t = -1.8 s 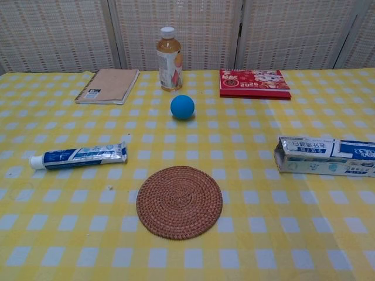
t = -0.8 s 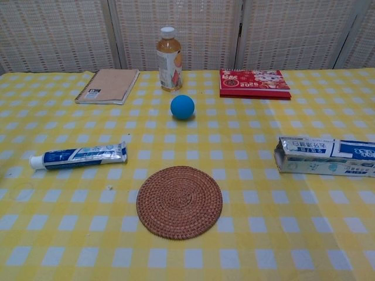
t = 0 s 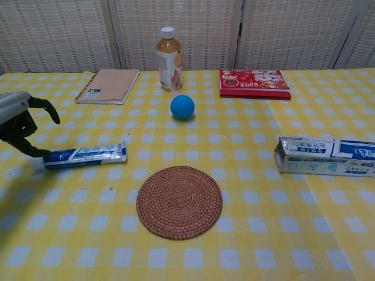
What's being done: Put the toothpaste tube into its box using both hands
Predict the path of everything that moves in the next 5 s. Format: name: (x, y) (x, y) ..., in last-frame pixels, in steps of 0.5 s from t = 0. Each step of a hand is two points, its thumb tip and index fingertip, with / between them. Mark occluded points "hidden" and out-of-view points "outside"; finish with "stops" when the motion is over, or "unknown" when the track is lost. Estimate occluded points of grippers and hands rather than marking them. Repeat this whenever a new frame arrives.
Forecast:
blue and white toothpaste tube: (79, 157) (79, 157) (79, 157) (80, 156) (84, 149) (79, 102) (78, 83) (76, 80) (74, 78) (75, 56) (92, 20)
cardboard toothpaste box: (335, 157) (335, 157) (335, 157) (335, 157) (335, 157) (335, 157) (335, 157) (335, 158) (334, 156) (326, 132) (298, 105)
left robot hand: (50, 153)/(59, 123) (76, 159)/(83, 132) (88, 163)/(96, 139) (95, 164)/(99, 144) (99, 154)/(95, 136) (88, 108)/(76, 73) (86, 89)/(69, 48) (84, 85)/(66, 44) (82, 82)/(62, 41) (80, 52)/(57, 21) (80, 19)/(54, 0)
right robot hand: outside outside outside outside outside outside (374, 161)/(352, 124) (369, 164)/(347, 133) (361, 165)/(342, 139) (349, 147)/(340, 120) (318, 130)/(315, 100)

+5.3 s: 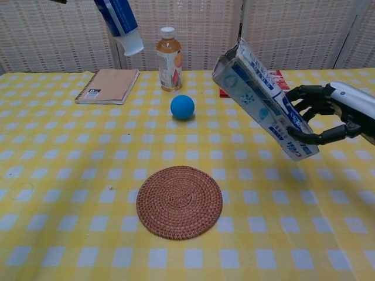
blue and white toothpaste tube: (111, 3) (121, 1) (135, 1) (141, 1) (136, 0) (144, 0) (141, 0) hidden hidden hidden hidden
cardboard toothpaste box: (265, 101) (238, 100) (215, 100) (198, 96) (189, 90) (183, 83) (178, 68) (182, 66) (210, 74) (257, 90) (293, 143)
right robot hand: (287, 130)/(285, 98) (260, 131)/(258, 100) (236, 131)/(234, 101) (220, 127)/(219, 97) (212, 122)/(213, 93) (206, 118)/(207, 89) (201, 109)/(204, 79) (205, 108)/(207, 77) (234, 108)/(234, 76) (285, 113)/(277, 79) (318, 157)/(303, 126)

